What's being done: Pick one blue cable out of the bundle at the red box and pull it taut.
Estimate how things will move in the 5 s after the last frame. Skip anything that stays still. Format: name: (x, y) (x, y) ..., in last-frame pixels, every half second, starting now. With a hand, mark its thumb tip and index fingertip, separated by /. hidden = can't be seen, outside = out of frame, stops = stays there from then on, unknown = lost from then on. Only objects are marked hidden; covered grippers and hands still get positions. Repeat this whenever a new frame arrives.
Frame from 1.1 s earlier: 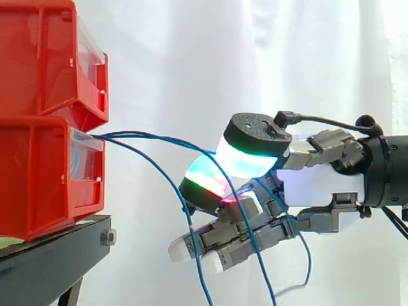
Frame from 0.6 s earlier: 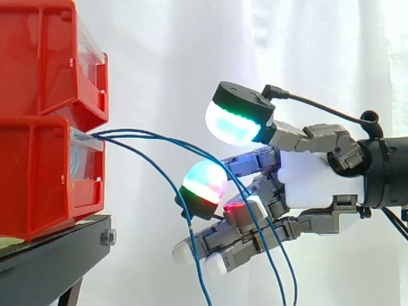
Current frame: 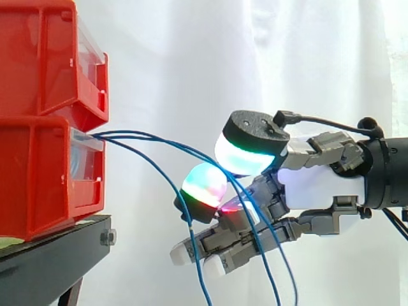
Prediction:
blue cable: (226, 171) (234, 175) (227, 173) (225, 175) (226, 176) (227, 177) (226, 178) (228, 180) (237, 178) (260, 168) (275, 166)
blue cable: (220, 168) (215, 166) (218, 170) (214, 171) (214, 172) (215, 172) (213, 171) (213, 171) (217, 168) (237, 159) (243, 158)
five-fingered robot hand: (238, 162)/(208, 178) (228, 159)/(209, 178) (222, 156)/(208, 179) (226, 161)/(208, 181) (228, 162)/(208, 181) (231, 162)/(209, 182) (234, 168)/(209, 182) (233, 170)/(209, 181) (238, 166)/(214, 177) (258, 156)/(237, 171) (280, 159)/(260, 173)

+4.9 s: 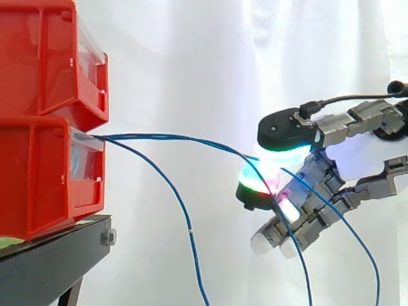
blue cable: (275, 166) (272, 168) (269, 168) (268, 167) (266, 165) stops
blue cable: (244, 157) (236, 158) (232, 157) (230, 155) (229, 153) stops
five-fingered robot hand: (281, 159)/(261, 173) (276, 162)/(259, 175) (273, 162)/(257, 175) (270, 160)/(254, 172) (267, 158)/(252, 170) stops

